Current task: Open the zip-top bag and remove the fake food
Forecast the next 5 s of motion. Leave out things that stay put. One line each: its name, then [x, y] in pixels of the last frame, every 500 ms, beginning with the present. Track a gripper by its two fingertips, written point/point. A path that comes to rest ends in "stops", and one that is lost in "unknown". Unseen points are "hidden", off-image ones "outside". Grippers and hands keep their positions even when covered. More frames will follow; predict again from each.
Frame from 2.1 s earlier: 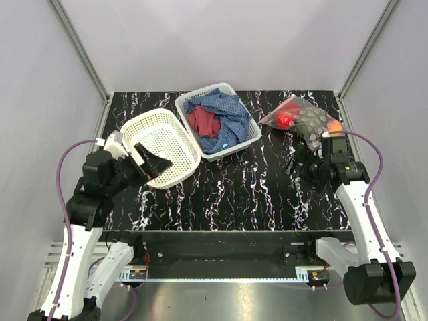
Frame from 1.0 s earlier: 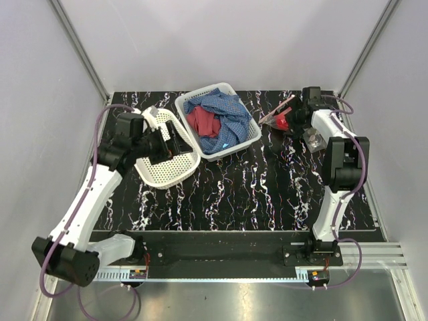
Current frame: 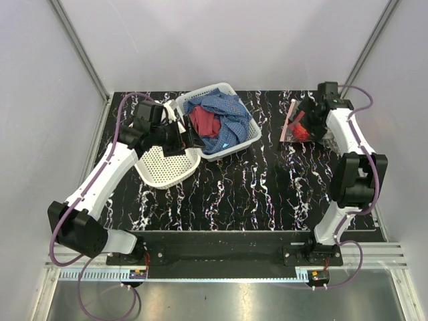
clear dotted zip-top bag: [313, 125] [315, 125] [317, 125] [318, 125] [311, 133] [298, 152] [293, 166] [287, 175] [272, 180] [256, 182] [244, 188]
bright red fake apple: [302, 132] [301, 128] [301, 125] [300, 124] [296, 136] [293, 160] [286, 178] [278, 187] [263, 191] [246, 190] [238, 197]
robot's left gripper: [186, 152]/[204, 145] [185, 155]/[203, 149] [184, 164]/[202, 161] [179, 179]/[197, 178] [184, 185]/[201, 184] [217, 183]/[234, 176] [245, 192]/[262, 180] [263, 183]/[264, 182] [249, 170]/[249, 170] [236, 170]/[236, 170] [239, 171]/[239, 171]
robot's right gripper: [290, 124]/[307, 138] [278, 127]/[293, 141] [276, 135]/[286, 151] [281, 133]/[281, 135] [278, 151]/[278, 151] [280, 172]/[280, 172] [273, 195]/[273, 195] [273, 205]/[273, 206] [279, 174]/[290, 182] [267, 140]/[276, 145] [260, 125]/[262, 128]

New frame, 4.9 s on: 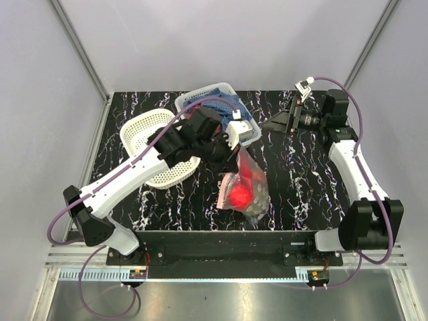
clear dotted zip-top bag: [245, 187] [235, 191] [233, 189] [229, 188] [228, 186] [229, 182] [232, 183] [238, 176] [239, 178] [239, 181] [239, 181]
bright red fake apple: [240, 197] [227, 201] [227, 197] [221, 195] [218, 193] [217, 189] [222, 191] [228, 183] [229, 186] [227, 190] [226, 190]
robot's left gripper: [238, 171]/[238, 171] [237, 176]/[237, 176] [235, 169]/[236, 170] [231, 159]/[236, 162] [236, 162]/[236, 162] [237, 160]/[237, 160] [238, 160]/[238, 160] [235, 149]/[244, 156] [243, 154]/[243, 154] [246, 160]/[246, 160] [238, 151]/[248, 158]
robot's right gripper: [261, 125]/[265, 128] [251, 131]/[248, 131] [246, 136]/[242, 140] [244, 145]/[244, 148] [244, 146]/[249, 147] [246, 147]/[248, 143] [247, 145]/[247, 145] [249, 148]/[249, 148] [249, 153]/[250, 153] [249, 151]/[250, 149] [249, 149]/[249, 149]

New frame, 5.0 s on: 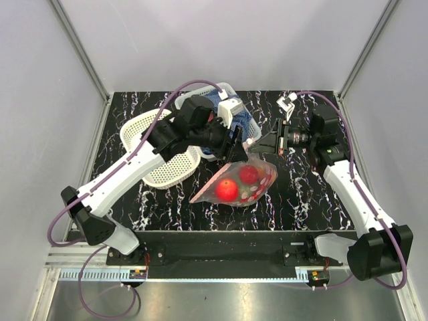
clear dotted zip-top bag: [239, 181] [238, 181] [238, 181] [238, 181] [240, 176] [240, 176] [238, 176] [237, 177] [237, 177] [241, 173] [243, 170]
robot's left gripper: [238, 150]/[248, 158] [242, 140]/[251, 146] [248, 140]/[253, 143] [251, 142]/[251, 142] [230, 159]/[230, 159] [202, 190]/[202, 190] [190, 185]/[205, 193] [212, 152]/[225, 156] [225, 163]/[230, 164] [235, 160]/[235, 160] [238, 159]/[238, 159]
robot's right gripper: [249, 149]/[249, 149] [250, 150]/[250, 150] [250, 151]/[250, 151] [251, 149]/[251, 149] [253, 142]/[253, 142] [253, 139]/[253, 139] [251, 139]/[251, 139] [250, 141]/[250, 141] [249, 142]/[249, 142] [250, 134]/[254, 140] [248, 148]/[266, 159]

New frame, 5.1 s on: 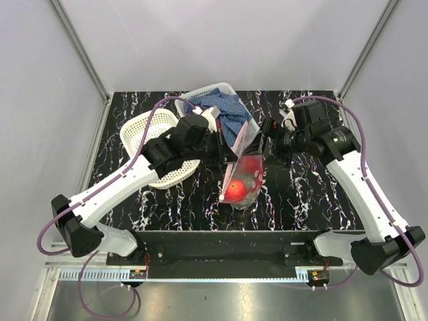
clear dotted zip-top bag: [243, 170] [245, 170] [245, 169] [246, 174] [244, 171] [243, 175] [243, 185] [241, 189] stops
bright red fake apple: [235, 191] [237, 190] [239, 186] [239, 186] [238, 189] [239, 193] [238, 199] [234, 205] [233, 203] [232, 198] [228, 190]
robot's left gripper: [239, 159]/[239, 159] [242, 160]/[242, 160] [232, 149]/[232, 149] [219, 153]/[219, 153] [223, 143]/[231, 144] [246, 160]/[247, 160] [240, 189]/[244, 190] [228, 192]/[245, 200] [227, 194]/[245, 204] [229, 192]/[241, 200] [224, 182]/[238, 190]
robot's right gripper: [245, 152]/[263, 163] [242, 156]/[254, 162] [260, 162]/[260, 162] [273, 163]/[273, 163] [255, 159]/[255, 159] [254, 159]/[254, 159] [256, 169]/[256, 169] [256, 176]/[256, 176] [256, 178]/[256, 178] [255, 180]/[255, 180] [252, 173]/[252, 173]

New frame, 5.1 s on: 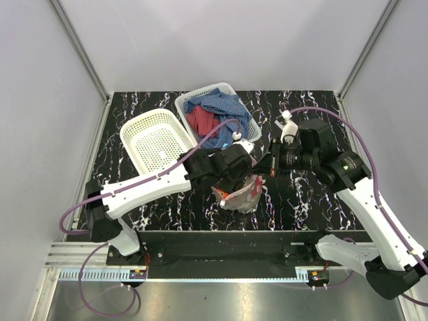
clear dotted zip-top bag: [239, 187] [238, 186] [239, 181] [244, 178] [245, 178] [243, 179] [240, 177] [237, 175] [237, 180] [242, 185] [246, 189]
bright red fake apple: [228, 189] [232, 172] [223, 150] [182, 132] [164, 141] [165, 136] [167, 132] hidden [163, 134] [165, 135] [166, 136]
robot's left gripper: [223, 180]/[237, 189] [221, 163]/[237, 170] [221, 147]/[237, 153] [160, 117]/[177, 115] [154, 143]/[167, 138] [157, 134]/[170, 130] [158, 130]/[177, 122] [225, 125]/[236, 124] [234, 156]/[238, 156] [240, 169]/[241, 169] [248, 180]/[251, 180]
robot's right gripper: [252, 171]/[252, 171] [260, 175]/[260, 175] [253, 173]/[253, 173] [264, 169]/[264, 169] [267, 169]/[267, 169] [264, 171]/[264, 171] [257, 170]/[257, 170] [248, 162]/[248, 162] [247, 163]/[247, 163] [253, 166]/[253, 166] [264, 183]/[264, 183]

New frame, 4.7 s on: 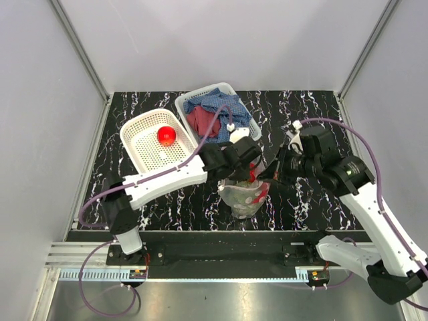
clear dotted zip-top bag: [245, 187] [246, 191] [239, 191] [233, 191] [232, 191] [235, 190] [236, 187] [235, 185] stops
robot's left gripper: [244, 175]/[246, 175] [248, 181]/[255, 181] [249, 189]/[259, 191] [218, 181]/[231, 181] [228, 177]/[238, 176] [229, 176]/[247, 172] [236, 170]/[242, 170] [237, 179]/[240, 179] [226, 173]/[238, 172] [229, 171]/[249, 165] [238, 163]/[241, 162]
robot's right gripper: [259, 178]/[259, 178] [265, 184]/[265, 184] [264, 184]/[264, 184] [252, 180]/[252, 180] [254, 186]/[254, 186] [255, 185]/[255, 185] [256, 185]/[256, 185] [255, 185]/[255, 185] [253, 183]/[253, 183] [251, 179]/[251, 179] [250, 184]/[250, 184]

